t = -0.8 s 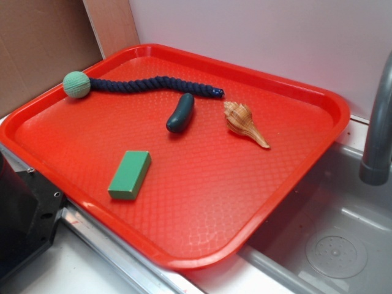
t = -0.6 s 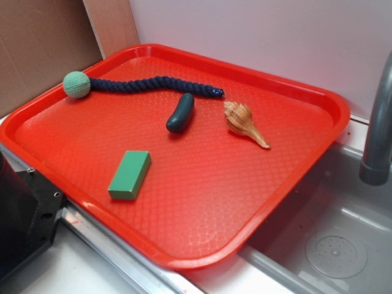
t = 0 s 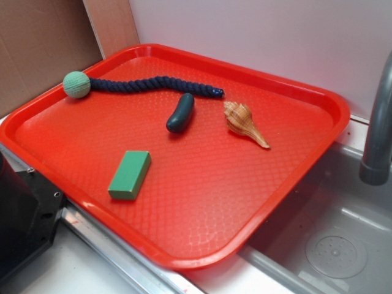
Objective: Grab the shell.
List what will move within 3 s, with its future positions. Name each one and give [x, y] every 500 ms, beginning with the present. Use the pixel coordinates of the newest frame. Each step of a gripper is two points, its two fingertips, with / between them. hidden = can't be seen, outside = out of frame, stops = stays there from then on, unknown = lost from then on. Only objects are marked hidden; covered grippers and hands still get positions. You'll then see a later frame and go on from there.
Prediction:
tan spiral seashell: [243, 122] [243, 122] [243, 122] [239, 118] [223, 99] [206, 79] [190, 60]
robot's right gripper: outside [73, 22]/[133, 3] [165, 68]/[216, 45] [215, 111]/[259, 91] [229, 139]/[268, 124] [223, 136]/[258, 125] [177, 74]/[216, 74]

